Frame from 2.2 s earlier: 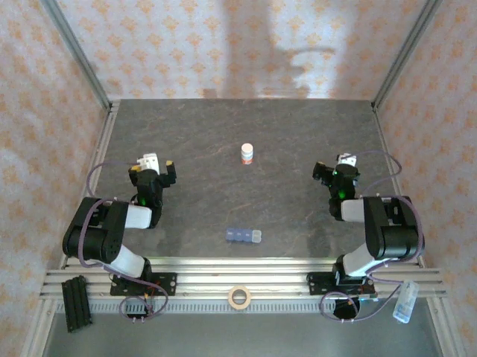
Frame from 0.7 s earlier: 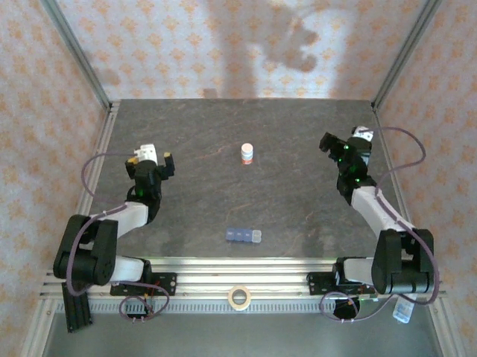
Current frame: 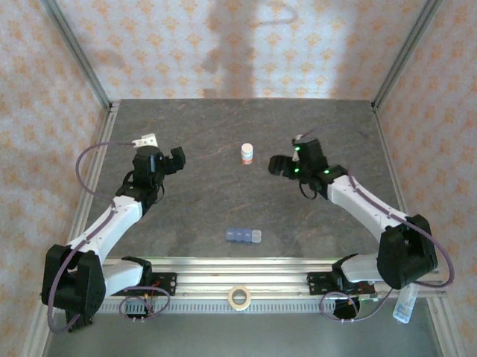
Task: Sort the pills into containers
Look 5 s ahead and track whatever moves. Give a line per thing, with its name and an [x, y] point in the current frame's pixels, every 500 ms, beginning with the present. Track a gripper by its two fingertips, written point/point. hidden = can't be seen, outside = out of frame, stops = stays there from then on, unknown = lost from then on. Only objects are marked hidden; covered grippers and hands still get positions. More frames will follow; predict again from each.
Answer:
blue pill organizer: [244, 235] [244, 235] [244, 235] [244, 235] [245, 234] [250, 227] [253, 224] [253, 224] [253, 224] [253, 214] [247, 188]
robot's left gripper: [149, 156]/[176, 149] [161, 159]/[186, 150] [163, 161]/[187, 152] [164, 161]/[188, 151] [165, 160]/[189, 151] [166, 162]/[190, 152] [165, 162]/[188, 150] [166, 163]/[188, 150] [166, 165]/[188, 152] [168, 164]/[189, 150] [189, 153]/[205, 140]
robot's right gripper: [274, 163]/[294, 167] [243, 211]/[263, 199] [237, 231]/[256, 212] [240, 239]/[258, 219] [240, 239]/[258, 218] [244, 224]/[263, 206] [243, 217]/[264, 204] [246, 230]/[266, 221] [249, 230]/[265, 224] [253, 227]/[262, 223] [243, 186]/[252, 184]

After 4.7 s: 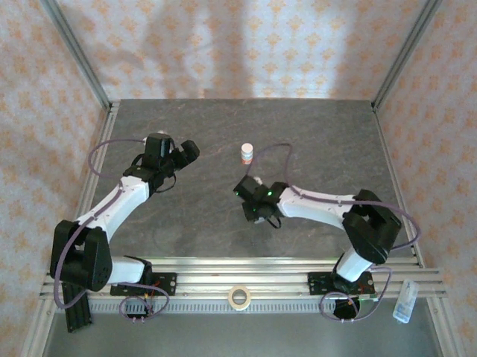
blue pill organizer: [253, 208] [243, 176] [239, 173] [237, 172] [237, 171] [238, 173] [239, 181] [241, 189] [241, 194] stops
robot's left gripper: [173, 162]/[193, 149] [201, 149]/[214, 135] [217, 151]/[227, 137] [228, 158]/[238, 144] [229, 159]/[239, 146] [231, 157]/[242, 144] [236, 154]/[248, 141] [194, 152]/[209, 137] [192, 157]/[208, 142] [192, 158]/[208, 143] [193, 160]/[211, 146]
robot's right gripper: [251, 212]/[261, 208] [239, 181]/[248, 179] [233, 178]/[241, 176] [233, 177]/[240, 175] [233, 177]/[240, 175] [233, 176]/[241, 175] [232, 177]/[239, 176] [239, 187]/[248, 185] [237, 197]/[247, 192] [241, 205]/[258, 196] [245, 206]/[263, 197]

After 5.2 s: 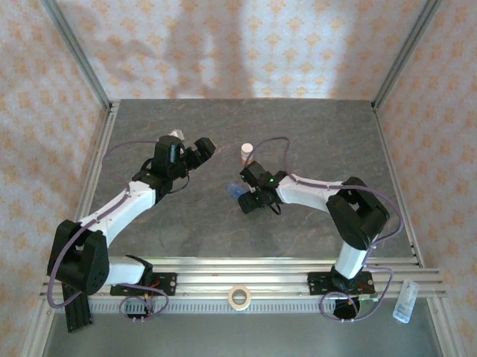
blue pill organizer: [243, 196] [248, 190] stops
robot's left gripper: [194, 159]/[211, 145] [193, 158]/[213, 145] [203, 161]/[228, 160] [203, 171]/[228, 179] [210, 178]/[233, 190] [213, 180]/[235, 193] [214, 176]/[235, 189] [212, 166]/[234, 178] [210, 164]/[232, 175] [210, 166]/[232, 177] [209, 153]/[234, 162]
robot's right gripper: [247, 204]/[265, 195] [260, 194]/[280, 188] [262, 184]/[283, 183] [255, 185]/[276, 185] [254, 184]/[274, 184] [253, 184]/[273, 184] [253, 184]/[272, 184] [252, 183]/[272, 184] [252, 184]/[271, 184] [252, 184]/[272, 184] [255, 179]/[277, 179]

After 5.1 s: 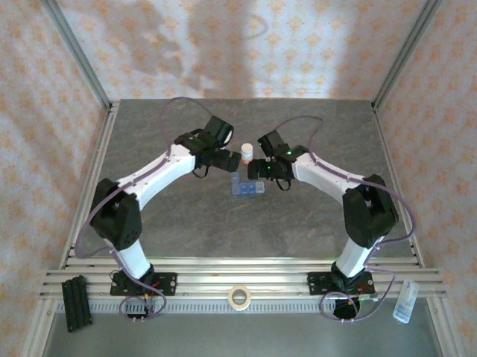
white pill bottle with orange label: [247, 155] [247, 155] [247, 155] [248, 155] [247, 155] [254, 140] [260, 135] [261, 139] [260, 142] [258, 144] [256, 147]
robot's left gripper: [207, 151]/[232, 160] [178, 158]/[206, 160] [176, 165]/[203, 162] [177, 166]/[205, 164] [177, 162]/[204, 159] [191, 150]/[217, 153] [217, 142]/[238, 153] [241, 132]/[257, 147] [251, 137]/[264, 155] stops
robot's right gripper: [254, 174]/[277, 174] [243, 140]/[269, 140] [240, 146]/[259, 144] [241, 149]/[257, 148] [243, 152]/[251, 151] [246, 137]/[255, 136] [264, 127]/[273, 128] [261, 132]/[269, 133] [259, 139]/[267, 141] [256, 142]/[264, 144] [255, 142]/[263, 145]

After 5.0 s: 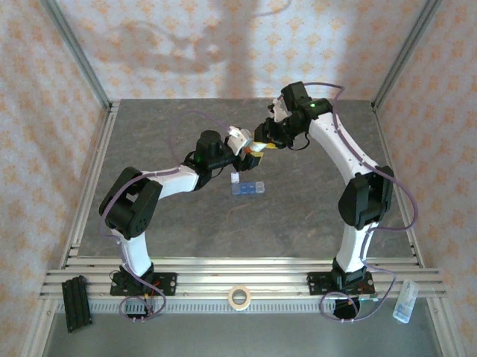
white bottle cap: hidden hidden hidden hidden [256, 132] [257, 137] [258, 139] [258, 139] [256, 135] [258, 138] [261, 143]
robot's right gripper: [255, 142]/[263, 145] [255, 143]/[262, 145] [254, 142]/[262, 145] [259, 139]/[275, 146] [278, 136]/[291, 148] [263, 130]/[274, 141] [254, 133]/[265, 142] [255, 136]/[262, 141] [255, 132]/[263, 135] [262, 132]/[276, 142] [257, 136]/[269, 146]

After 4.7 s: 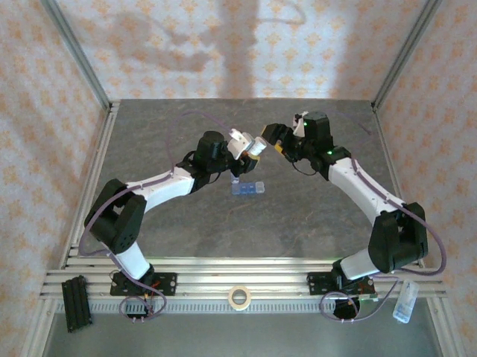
white pill bottle with orange label: [254, 150] [256, 152] [254, 147] [251, 142] [257, 152] [257, 151] [257, 151] [257, 151] [256, 152] [253, 155] [240, 158]
white bottle cap: [260, 142] [262, 144] [259, 139] [257, 134] [263, 144] [264, 144] [264, 143] [265, 140] [268, 138] [274, 138] [289, 155]
robot's left gripper: [251, 149]/[258, 157] [253, 149]/[260, 158] [254, 146]/[261, 153] [251, 144]/[257, 150] [251, 150]/[258, 159] [252, 150]/[259, 158] [252, 150]/[259, 158] [253, 150]/[260, 157] [252, 151]/[259, 158] [250, 154]/[257, 162] [236, 158]/[245, 164]
robot's right gripper: [263, 134]/[275, 146] [256, 139]/[265, 147] [256, 134]/[262, 138] [259, 133]/[269, 141] [266, 130]/[277, 141] [259, 134]/[268, 145] [261, 137]/[265, 142] [263, 132]/[267, 137] [263, 131]/[267, 136] [273, 131]/[277, 135] [290, 151]/[296, 154]

